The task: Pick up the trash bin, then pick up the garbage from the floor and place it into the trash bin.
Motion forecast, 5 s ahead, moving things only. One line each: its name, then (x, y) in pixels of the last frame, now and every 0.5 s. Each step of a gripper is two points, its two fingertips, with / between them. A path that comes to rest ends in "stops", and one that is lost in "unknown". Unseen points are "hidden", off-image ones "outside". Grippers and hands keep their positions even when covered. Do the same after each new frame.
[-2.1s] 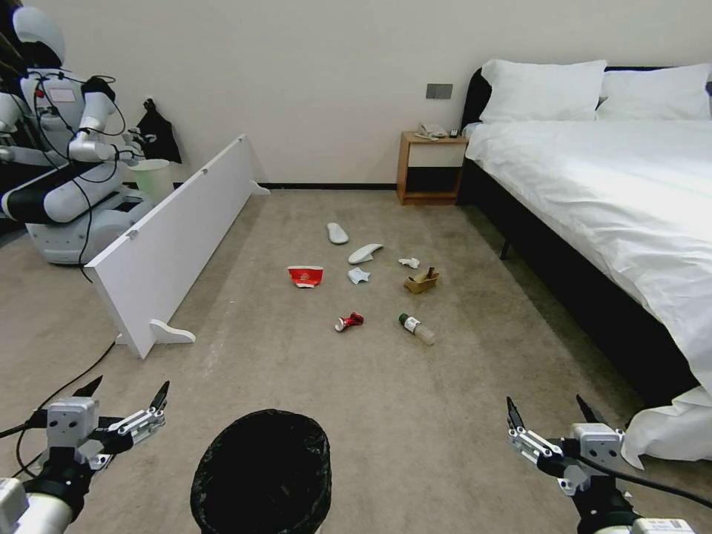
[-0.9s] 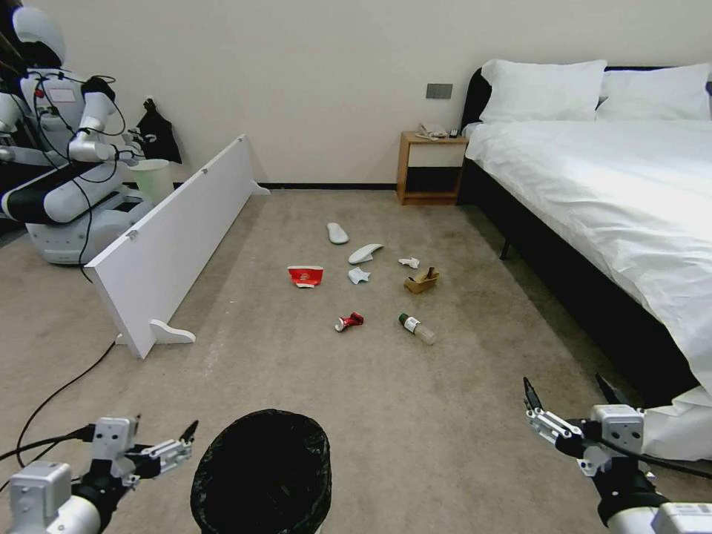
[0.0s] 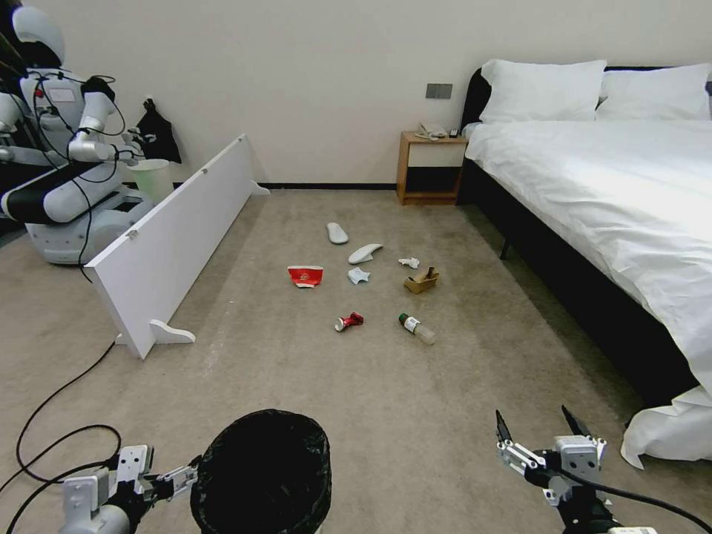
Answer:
trash bin with black liner: (261, 476) (261, 476) (261, 476) (261, 476) (261, 476) (261, 476) (261, 476) (261, 476) (263, 477) (248, 448) (236, 433)
robot's left gripper: (148, 467)/(200, 461) (157, 465)/(206, 457) (168, 468)/(216, 461) (169, 467)/(217, 460) (166, 466)/(215, 459) (174, 468)/(220, 459) (197, 469)/(230, 463) (215, 470)/(223, 469) (212, 474)/(213, 474) (191, 425)/(193, 424) (175, 409)/(177, 409)
robot's right gripper: (564, 415)/(498, 417) (562, 417)/(496, 420) (564, 416)/(497, 419) (565, 415)/(498, 418) (561, 415)/(494, 419) (562, 416)/(496, 420) (564, 417)/(496, 420) (565, 415)/(497, 418) (572, 412)/(502, 416) (589, 402)/(517, 404) (589, 429)/(518, 429)

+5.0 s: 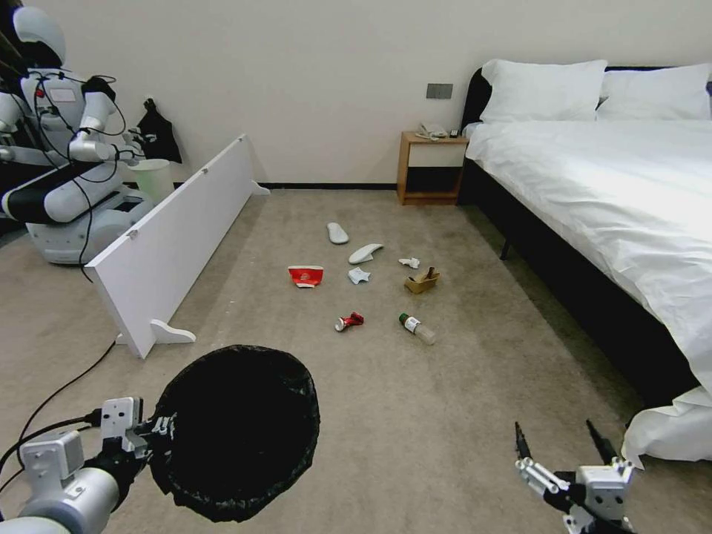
trash bin with black liner: (236, 433) (228, 435) (233, 433) (235, 434) (238, 435) (238, 435) (238, 436) (238, 436) (217, 443) (198, 446) (185, 444)
plastic bottle with green cap: (417, 328) (417, 328) (423, 345) (428, 364) (434, 384) (441, 411) (447, 441) (456, 481) (460, 501) (463, 513) (463, 513)
crushed red soda can: (349, 323) (349, 323) (350, 337) (351, 355) (352, 374) (352, 399) (350, 427) (349, 465) (349, 484) (349, 496) (349, 496)
robot's left gripper: (175, 409)/(177, 409) (169, 413)/(171, 413) (172, 411)/(174, 411) (175, 412)/(177, 412) (179, 412)/(181, 412) (179, 413)/(181, 413) (178, 414)/(180, 414) (178, 414)/(180, 413) (164, 428)/(166, 427) (136, 433)/(138, 433) (118, 431)/(120, 431)
robot's right gripper: (589, 429)/(518, 429) (564, 440)/(497, 445) (564, 441)/(498, 446) (564, 440)/(498, 446) (564, 439)/(498, 445) (562, 439)/(496, 445) (562, 439)/(496, 445) (562, 439)/(496, 446) (570, 440)/(505, 445) (575, 446)/(512, 451) (548, 453)/(492, 461)

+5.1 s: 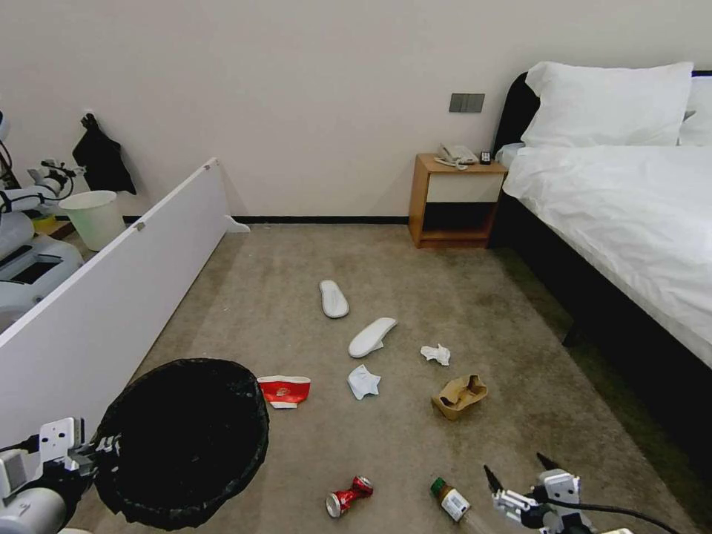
trash bin with black liner: (181, 444) (178, 451) (174, 459) (168, 462) stops
robot's left gripper: (118, 431)/(120, 430) (114, 440)/(116, 439) (107, 450)/(110, 449) (98, 453)/(101, 453) (97, 457)/(100, 456) (97, 454)/(100, 453) (97, 455)/(99, 454) (100, 453)/(102, 452) (97, 454)/(100, 453) stops
robot's right gripper: (542, 459)/(488, 470) (522, 489)/(475, 507) (512, 490)/(470, 510) (489, 490)/(449, 508) (480, 493)/(442, 512) (484, 500)/(446, 517) (482, 501)/(445, 517) (482, 502)/(445, 519) (475, 506)/(445, 518) (470, 514)/(458, 518) (470, 519)/(463, 522)

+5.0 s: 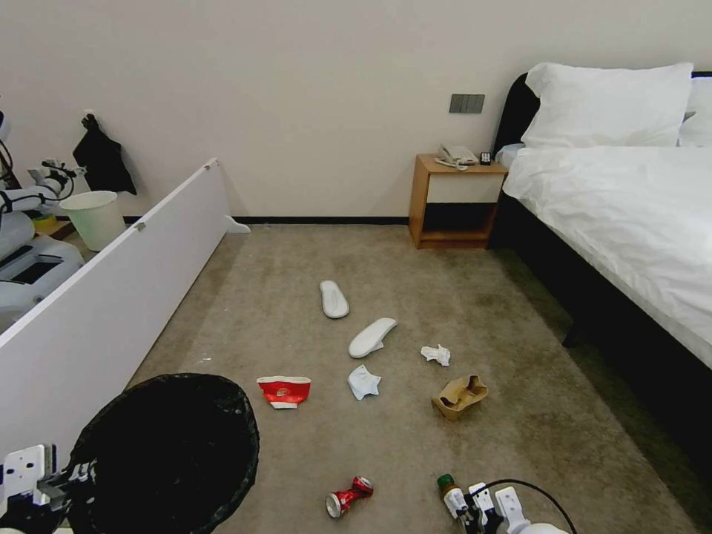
trash bin with black liner: (164, 462) (187, 456) (210, 451) (222, 451) (224, 455) (220, 458) (220, 455) (221, 452) (223, 450) (219, 450) (215, 449)
plastic bottle with green cap: (461, 512) (459, 455) (457, 397) (426, 322) (369, 256) (286, 240) (231, 291) (212, 368) (224, 403) (220, 435) (216, 466)
robot's left gripper: (93, 456)/(95, 455) (112, 452)/(114, 452) (150, 435)/(152, 435) (163, 437)/(165, 436) (162, 446)/(164, 446) (159, 449)/(161, 448) (157, 443)/(160, 443) (160, 439)/(162, 438) stops
robot's right gripper: (470, 519)/(463, 521) (468, 480)/(461, 483) (466, 399)/(459, 402) (442, 313)/(434, 318) (385, 247)/(378, 251) (298, 233)/(293, 239) (233, 307)/(227, 316) (226, 374)/(220, 384) (238, 397)/(232, 407) (253, 390)/(230, 425) (259, 354)/(228, 411)

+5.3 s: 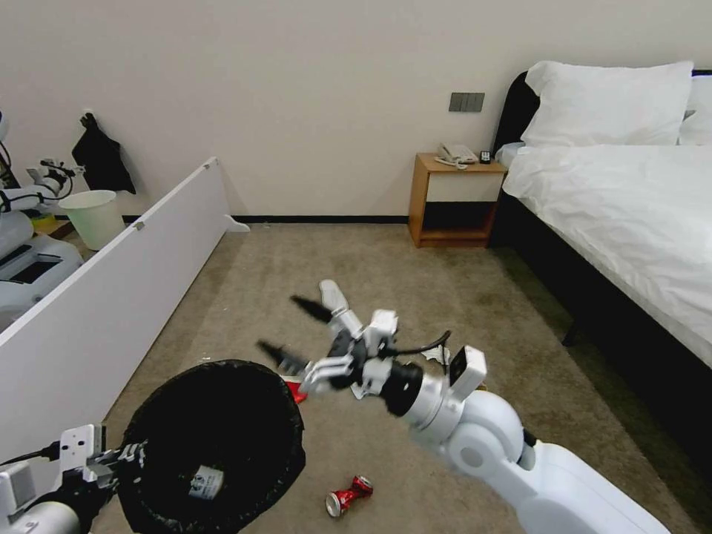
robot's right gripper: (312, 296)/(279, 334) (380, 297)/(344, 311) (413, 356)/(374, 369) (397, 401)/(361, 422) (408, 438)/(373, 461) (404, 456)/(369, 480) (392, 455)/(358, 479) (383, 454)/(350, 477) (383, 460)/(351, 483) (380, 466)/(349, 488) (377, 466)/(349, 486)

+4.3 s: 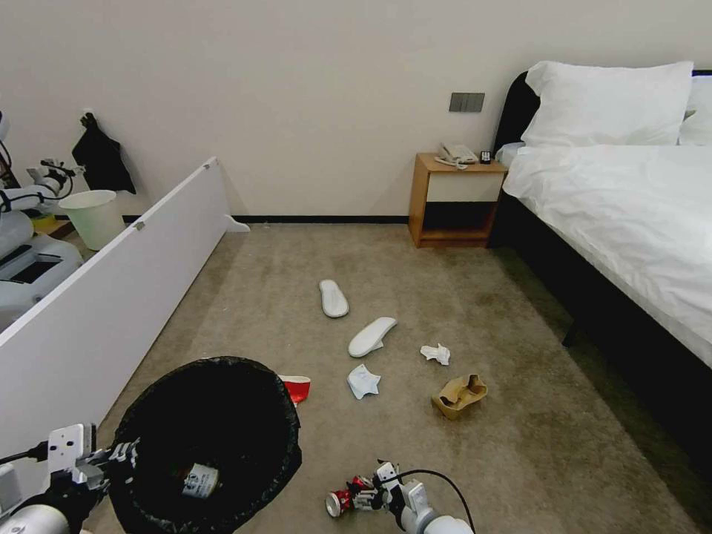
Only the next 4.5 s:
trash bin with black liner: (206, 446) (206, 446) (206, 445) (207, 445) (208, 444) (210, 443) (213, 449) (217, 456) (227, 459) (232, 458)
plastic bottle with green cap: (208, 483) (208, 482) (209, 481) (210, 481) (211, 479) (214, 475) (215, 484) (218, 495) (227, 499) (231, 496)
crushed red soda can: (349, 496) (349, 496) (353, 495) (358, 497) (358, 497) (366, 447) (374, 406) (376, 365) (343, 312) (273, 299)
robot's left gripper: (139, 435)/(141, 434) (138, 434)/(140, 433) (139, 433)/(141, 432) (139, 432)/(141, 432) (141, 431)/(143, 431) (144, 428)/(146, 427) (145, 433)/(147, 433) (153, 445)/(155, 445) (165, 443)/(167, 443) (172, 445)/(173, 444)
robot's right gripper: (381, 464)/(349, 486) (379, 466)/(348, 487) (370, 471)/(353, 483) (366, 479)/(359, 484) (368, 481)/(362, 486) (371, 437)/(365, 440) (388, 394)/(382, 397) (386, 341)/(379, 345) (348, 279)/(341, 284) (270, 240)/(263, 249)

